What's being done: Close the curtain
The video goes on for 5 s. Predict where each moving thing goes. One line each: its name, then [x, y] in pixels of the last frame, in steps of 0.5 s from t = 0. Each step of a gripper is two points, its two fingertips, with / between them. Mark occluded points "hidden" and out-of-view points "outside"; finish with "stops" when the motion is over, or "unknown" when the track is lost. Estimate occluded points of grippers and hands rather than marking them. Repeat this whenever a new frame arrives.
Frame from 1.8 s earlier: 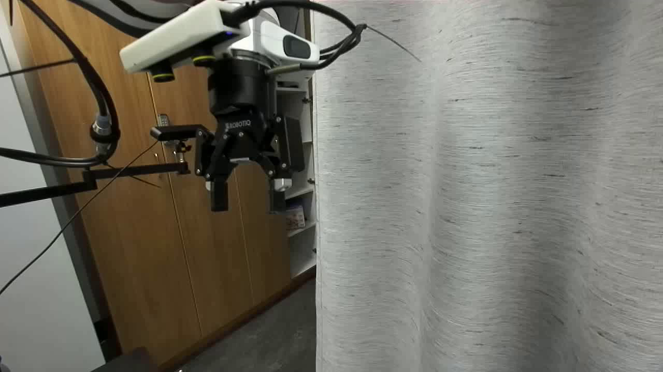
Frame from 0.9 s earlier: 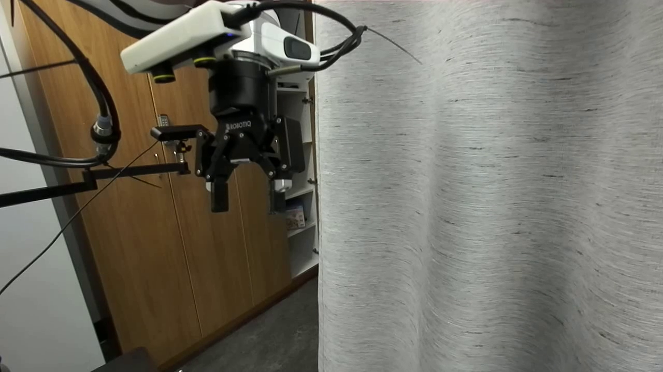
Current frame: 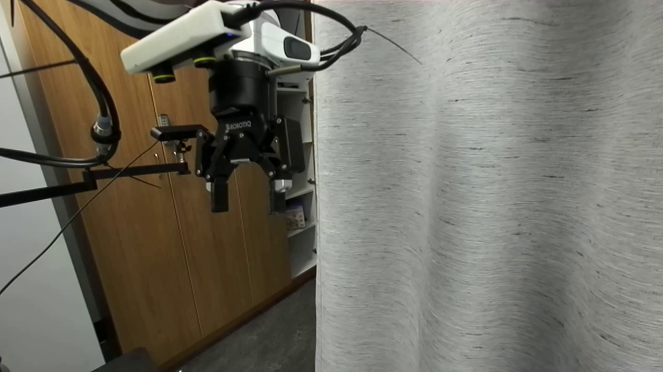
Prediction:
gripper: [276, 215]/[224, 214] [276, 216]/[224, 215] [277, 217]/[224, 216] [292, 157]/[243, 167] [303, 96]/[265, 112] [312, 81]/[285, 93] [327, 77]/[308, 83] [328, 78]/[309, 83] [331, 77]/[319, 77] [312, 92]/[311, 85] [281, 101]/[292, 88]

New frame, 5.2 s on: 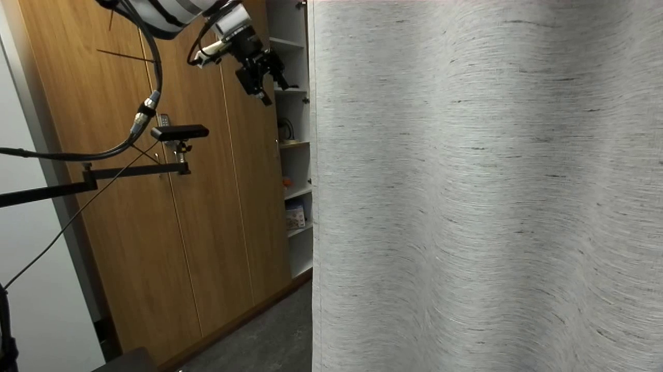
gripper: [270, 104]/[286, 89] [257, 112]/[281, 93] [252, 116]/[281, 97] [249, 117]/[280, 99] [253, 112]/[283, 93] [256, 111]/[283, 92] [247, 116]/[282, 100] [252, 107]/[286, 94] [271, 79]/[299, 71] [282, 55]/[303, 60] [285, 52]/[304, 60]

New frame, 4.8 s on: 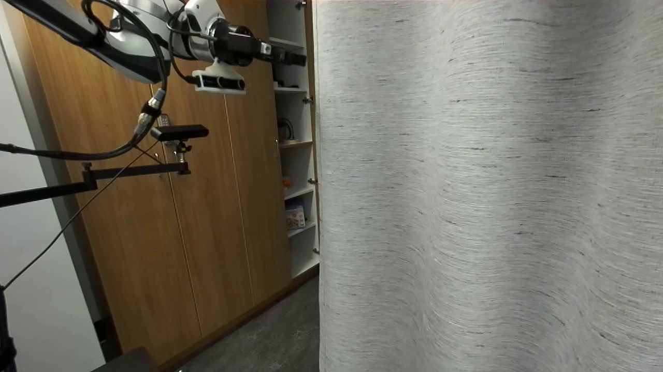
light grey curtain: [490, 186] [490, 186] [490, 186] [490, 186] [490, 186] [491, 186] [491, 186] [509, 188] [526, 189] stops
gripper: [285, 52]/[304, 60] [285, 53]/[304, 60] [285, 55]/[304, 62] [285, 53]/[303, 66] [286, 50]/[303, 68] [288, 52]/[303, 70] [288, 48]/[308, 68] [374, 17]/[391, 42] [411, 6]/[425, 34] [411, 52]/[412, 63] [409, 74]/[409, 75]

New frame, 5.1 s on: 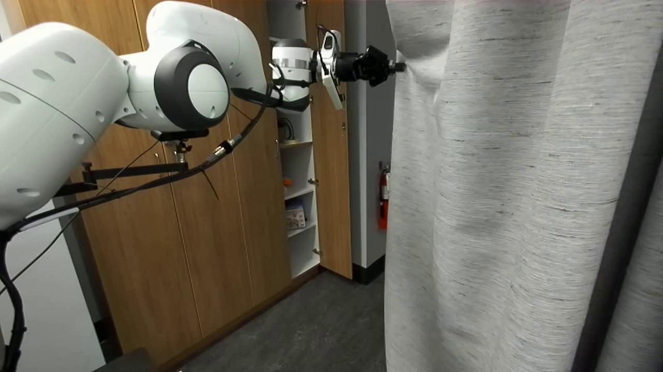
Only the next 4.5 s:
light grey curtain: [525, 187] [510, 188] [499, 187] [492, 187] [489, 186] [485, 185] stops
gripper: [403, 67]/[403, 68] [376, 44]/[376, 45] [349, 53]/[349, 54] [330, 57]/[330, 58] [317, 56]/[317, 57] [309, 57]/[309, 57] [299, 59]/[299, 59] [299, 59]/[299, 60] [302, 54]/[300, 65] [302, 51]/[300, 65]

